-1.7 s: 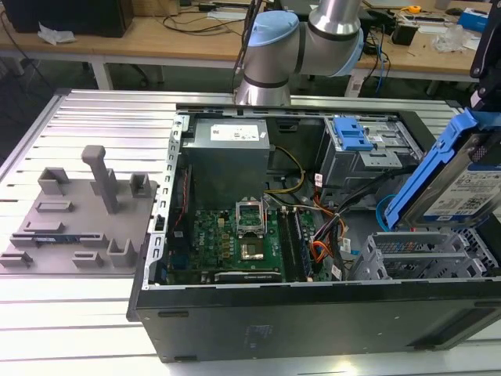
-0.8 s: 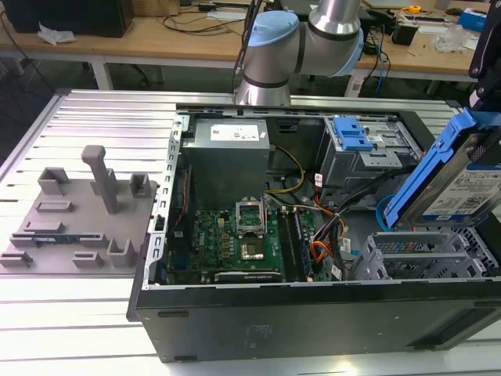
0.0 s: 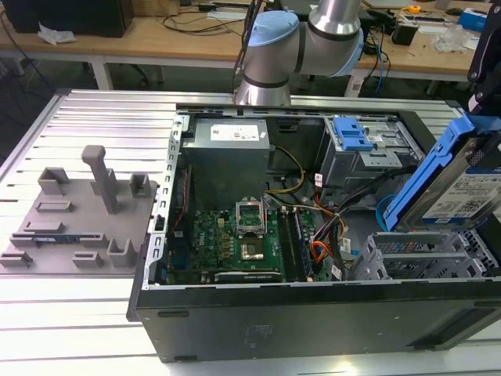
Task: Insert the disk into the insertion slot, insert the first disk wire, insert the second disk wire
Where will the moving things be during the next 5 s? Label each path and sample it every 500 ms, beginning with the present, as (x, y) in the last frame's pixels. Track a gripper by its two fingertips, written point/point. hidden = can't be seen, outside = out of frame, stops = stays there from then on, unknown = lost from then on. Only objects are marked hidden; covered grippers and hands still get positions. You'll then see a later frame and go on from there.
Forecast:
hard disk in blue caddy: (463, 179) (462, 182) (460, 184) (458, 188) (456, 191) (454, 194) (452, 196) (450, 200) (448, 203) (446, 207) (442, 215)
gripper: (467, 141)/(483, 163) (465, 144)/(481, 166) (464, 147)/(479, 169) (462, 151)/(477, 173) (460, 155)/(475, 177) (457, 158)/(472, 180) (455, 161)/(469, 183) (453, 165)/(467, 188) (451, 170)/(465, 192) (448, 174)/(461, 197) (443, 181)/(456, 203)

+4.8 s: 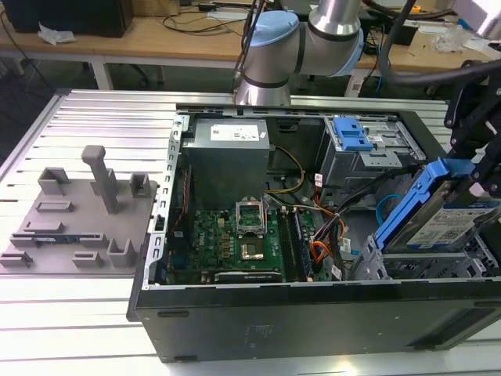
hard disk in blue caddy: (444, 212) (440, 218) (435, 225) (429, 233) (422, 241) (415, 250) (408, 258) (405, 262) stops
gripper: (445, 179)/(458, 201) (440, 185)/(453, 207) (434, 194)/(446, 216) (431, 195)/(445, 222) (429, 192)/(447, 224) (429, 192)/(447, 225) (429, 192)/(447, 225) (429, 192)/(447, 225) (429, 192)/(447, 225) (418, 175)/(434, 204) (415, 174)/(432, 200)

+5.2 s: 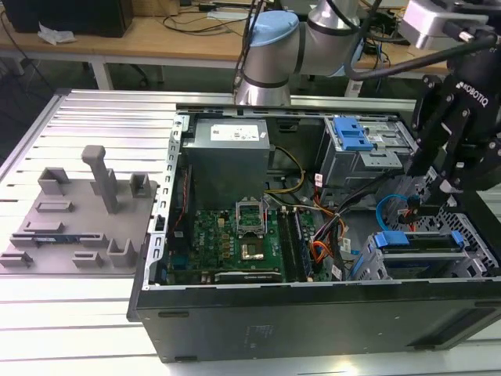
gripper: (417, 177)/(435, 203) (428, 186)/(449, 211) (433, 185)/(454, 209) (431, 176)/(450, 197) (446, 178)/(467, 199) (451, 186)/(474, 206) (453, 186)/(477, 204) (449, 180)/(471, 197) (444, 184)/(464, 201) (441, 188)/(460, 205) (438, 191)/(458, 208)

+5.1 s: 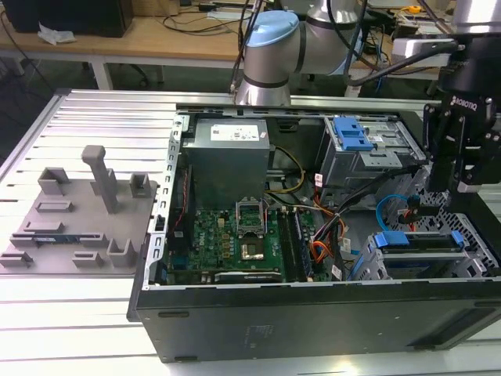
gripper: (436, 191)/(455, 207) (432, 190)/(451, 206) (432, 196)/(443, 206) (428, 199)/(439, 209) (427, 202)/(437, 212) (426, 202)/(436, 212) (428, 205)/(432, 209) stops

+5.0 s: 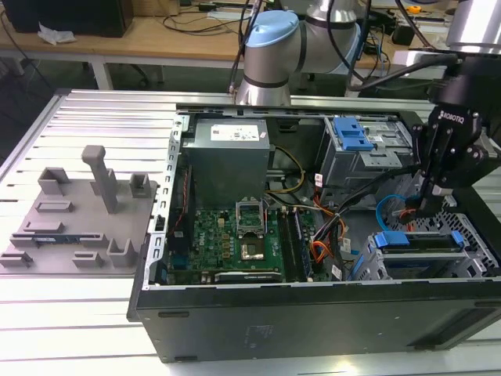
gripper: (427, 208)/(430, 210) (431, 210)/(435, 212) (432, 211)/(435, 214) (433, 211)/(437, 214) (435, 210)/(439, 213) (436, 210)/(439, 212) (438, 209)/(441, 212) (436, 205)/(439, 208) (440, 204)/(443, 207) (444, 209)/(447, 212) (446, 212)/(449, 216)

